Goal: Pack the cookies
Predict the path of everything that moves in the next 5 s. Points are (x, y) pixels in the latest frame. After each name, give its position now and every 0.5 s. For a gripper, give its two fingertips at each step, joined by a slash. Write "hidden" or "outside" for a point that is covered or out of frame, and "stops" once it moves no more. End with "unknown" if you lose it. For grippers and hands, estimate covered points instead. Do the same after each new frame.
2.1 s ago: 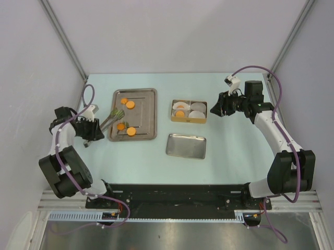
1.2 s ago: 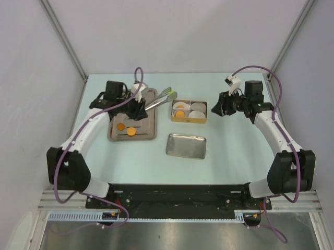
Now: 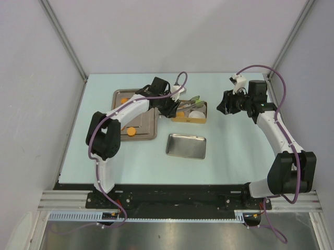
metal tongs: (181, 108) (181, 109) (181, 109) (177, 109) (169, 108) (130, 109) (108, 125) (105, 137) (103, 140) stops
green cookie: (198, 101) (198, 102) (199, 107) stops
robot's left gripper: (173, 113)/(176, 116) (173, 114)/(176, 118) (173, 114)/(177, 118) (173, 114)/(176, 118) (161, 114)/(165, 118) (123, 117)/(129, 121) (100, 134)/(107, 136) (98, 145)/(104, 147) stops

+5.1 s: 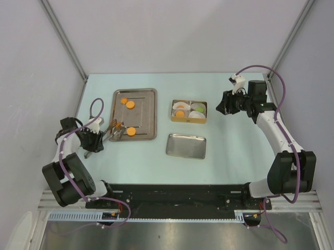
metal tongs: (103, 140) (103, 140) (104, 137) (106, 128) (135, 112) (164, 109) (172, 113) (175, 115) (176, 116) (176, 116) (175, 114)
orange cookie: (118, 125) (118, 125) (119, 123) (123, 113) (156, 100) (183, 101) (191, 106) (193, 109) (194, 110) (195, 115) (195, 115)
robot's left gripper: (98, 147)/(103, 148) (99, 147)/(103, 148) (99, 143)/(104, 145) (102, 135)/(107, 137) (131, 119)/(135, 123) (156, 115)/(160, 118) (164, 119)/(167, 122) (167, 121)/(170, 125) (168, 121)/(171, 125) (167, 121)/(171, 125) (167, 118)/(171, 122)

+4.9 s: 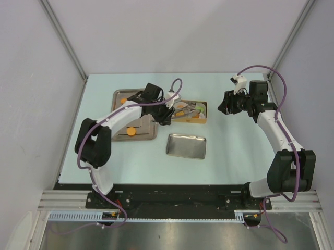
metal tongs: (176, 115) (168, 108) (138, 101) (128, 101) (118, 104) (97, 113) (96, 118) stops
robot's left gripper: (167, 119)/(171, 124) (160, 114)/(164, 118) (128, 106)/(134, 108) (125, 110)/(132, 111) (115, 113)/(122, 113) (94, 123)/(101, 122) (93, 127)/(99, 127) (93, 127)/(101, 127) (92, 126)/(101, 126) (92, 127)/(102, 127) (82, 114)/(95, 115)

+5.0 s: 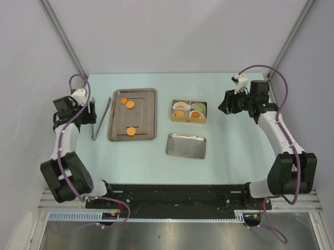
yellow tin lid with silver underside: (186, 146) (186, 146) (186, 146) (186, 146) (186, 146) (186, 146) (186, 146) (186, 148) (185, 149) (182, 153) (182, 140)
robot's left gripper: (83, 116)/(96, 116) (96, 101)/(111, 105) (105, 94)/(122, 99) (131, 101)/(145, 108) (152, 120)/(164, 128) (161, 129)/(171, 137) (163, 135)/(170, 140) (165, 139)/(171, 143) (168, 140)/(170, 142) (170, 139)/(170, 139) (169, 126)/(169, 126)
robot's right gripper: (219, 107)/(226, 105) (225, 99)/(237, 96) (234, 85)/(255, 82) (223, 92)/(241, 88) (200, 124)/(213, 118) (199, 136)/(210, 130) (206, 129)/(218, 124) (208, 128)/(221, 123) (210, 127)/(223, 123) (211, 127)/(224, 123) (209, 123)/(223, 118)

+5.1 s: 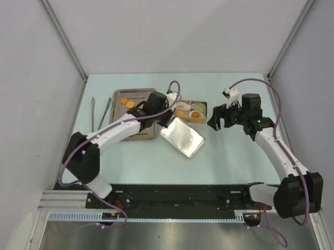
yellow tin lid with silver underside: (183, 137) (185, 123) (184, 123) (184, 122) (191, 112) (203, 94) (208, 81) (198, 86) (192, 88) (188, 94) (185, 94)
robot's left gripper: (170, 120)/(170, 120) (170, 106)/(170, 106) (171, 108)/(171, 108) (170, 106)/(170, 106) (160, 99)/(172, 109) (148, 82)/(160, 93) (148, 89)/(157, 93) (154, 97)/(157, 94) (161, 92)/(161, 85) (169, 94)/(168, 88) (178, 98)/(178, 96)
robot's right gripper: (208, 123)/(221, 116) (203, 124)/(214, 116) (194, 124)/(203, 115) (192, 123)/(194, 121) (198, 119)/(199, 118) (212, 97)/(213, 96) (221, 82)/(222, 80) (206, 88)/(207, 87) (198, 89)/(198, 88) (193, 97)/(193, 96) (193, 97)/(193, 96)

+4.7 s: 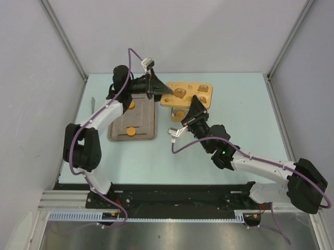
yellow tin lid with silver underside: (186, 95) (183, 92) (179, 86) (178, 85) (185, 93) (187, 97) (190, 102) (191, 103) (192, 104) stops
robot's left gripper: (173, 97)/(173, 92) (178, 96)/(177, 95) (172, 88)/(171, 88) (172, 85)/(172, 85) (180, 94)/(181, 93) (185, 101)/(185, 100) (186, 101)/(186, 100) (188, 103)/(188, 102) (188, 103)/(188, 102) (187, 104)/(188, 103) (186, 105)/(186, 103)
robot's right gripper: (193, 97)/(193, 96) (193, 100)/(192, 97) (195, 107)/(192, 98) (200, 81)/(210, 63) (218, 85)/(234, 74) (212, 102)/(226, 99) (206, 103)/(218, 102) (204, 103)/(215, 103) (202, 103)/(213, 104) (198, 106)/(209, 107) (197, 106)/(208, 107)

